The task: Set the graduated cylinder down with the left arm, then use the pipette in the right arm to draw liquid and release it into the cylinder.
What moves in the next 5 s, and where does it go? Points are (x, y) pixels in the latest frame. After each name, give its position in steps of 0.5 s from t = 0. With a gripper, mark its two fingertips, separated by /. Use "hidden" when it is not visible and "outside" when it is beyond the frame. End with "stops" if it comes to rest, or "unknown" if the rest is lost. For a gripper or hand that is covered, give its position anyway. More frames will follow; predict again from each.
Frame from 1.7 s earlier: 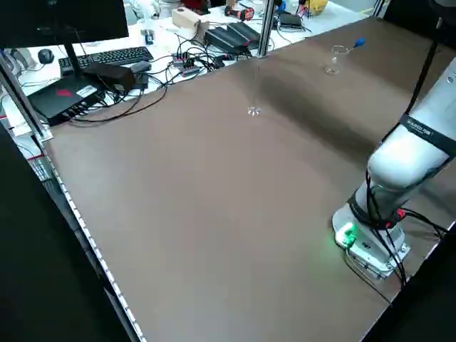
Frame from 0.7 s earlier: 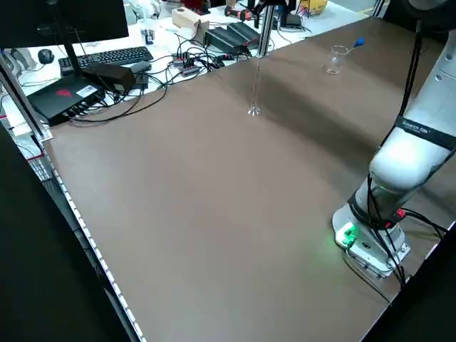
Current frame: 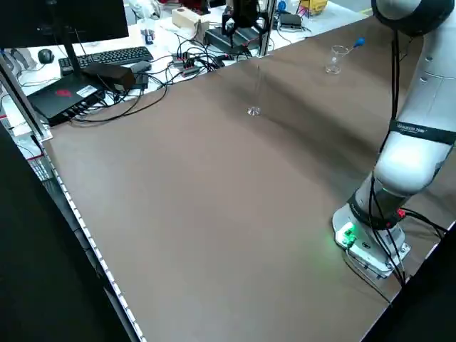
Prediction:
left gripper: (232, 46)/(260, 44) (227, 53)/(251, 56) (222, 60)/(242, 68) (220, 67)/(237, 78) (230, 73)/(246, 85) (240, 79)/(255, 91) (248, 83)/(263, 95) stops
right gripper: outside outside outside (358, 31)/(366, 36) (357, 34)/(364, 39) (357, 38)/(363, 42) (357, 40)/(362, 44) (357, 39)/(361, 42) (357, 38)/(361, 41) stops

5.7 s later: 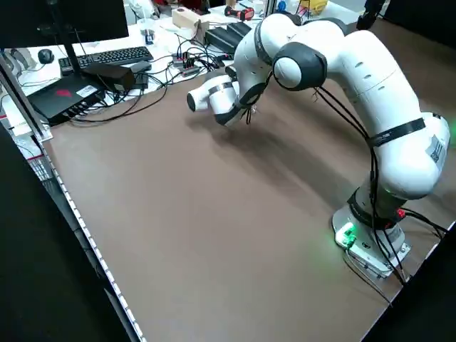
clear graduated cylinder: (256, 90) (256, 90) (256, 90) (256, 90) (257, 89) (260, 84) (263, 79) (265, 77) hidden hidden hidden
left gripper: (250, 78)/(265, 89) (251, 78)/(264, 89) (252, 81)/(261, 88) (253, 84)/(259, 89) (254, 84)/(260, 88) (258, 79)/(263, 83) (261, 74)/(267, 78) (273, 67)/(278, 71) (293, 58)/(299, 61) (308, 52)/(315, 56) (310, 55)/(318, 60)
right gripper: (356, 33)/(359, 36) (356, 31)/(360, 34) (359, 29)/(362, 32) (361, 25)/(364, 28) (361, 22)/(364, 25) (362, 19)/(365, 22) (363, 16)/(366, 19) (363, 15)/(367, 18) outside outside outside

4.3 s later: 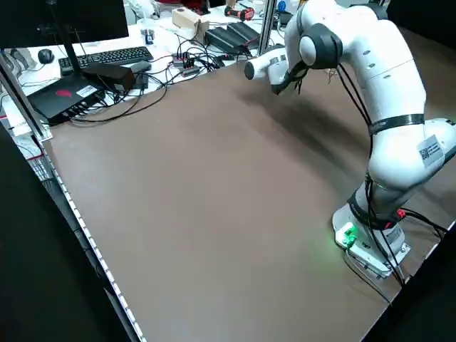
left gripper: (307, 51)/(313, 55) (309, 54)/(317, 58) (311, 57)/(320, 62) (312, 59)/(323, 65) (307, 57)/(323, 64) (302, 55)/(321, 64) (282, 52)/(301, 60) (263, 49)/(280, 56) (255, 38)/(276, 41) (254, 24)/(281, 23) (260, 19)/(285, 18)

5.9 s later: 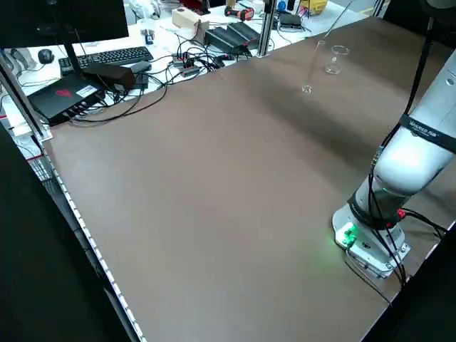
left gripper: (269, 10)/(291, 10) (268, 14)/(291, 14) (267, 18)/(290, 18) (265, 21)/(289, 20) (261, 23)/(284, 19) stops

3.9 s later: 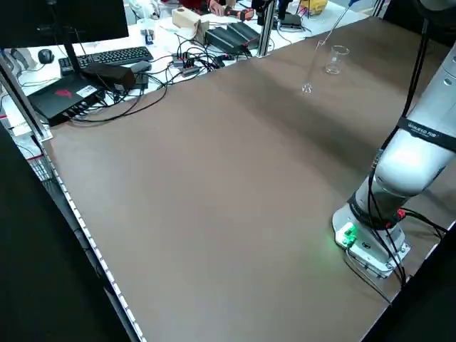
glass pipette with blue bulb: (341, 18) (341, 18) (341, 18) (341, 19) (340, 18) (340, 14) (339, 10) (342, 8) (354, 10) (356, 14) (354, 21)
left gripper: (259, 24)/(281, 20) (259, 24)/(281, 20) (259, 24)/(281, 19) (259, 24)/(281, 19) (259, 23)/(281, 18) (259, 23)/(281, 18) (259, 22)/(281, 17) (261, 21)/(283, 17) (266, 18)/(287, 15) (269, 15)/(288, 14) (271, 13)/(286, 12)

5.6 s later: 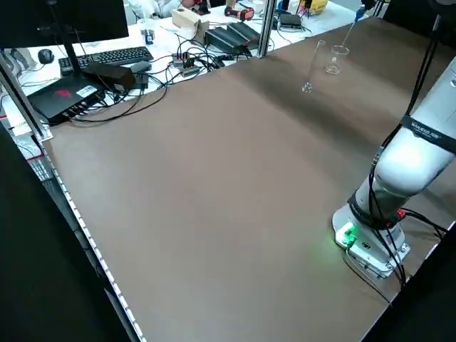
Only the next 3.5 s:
glass pipette with blue bulb: (352, 28) (347, 37) (346, 42) (347, 44) stops
right gripper: (358, 11)/(363, 14) (354, 20)/(358, 23) (352, 26)/(356, 29) (351, 26)/(356, 31) (351, 24)/(357, 31) (351, 23)/(357, 31) outside outside

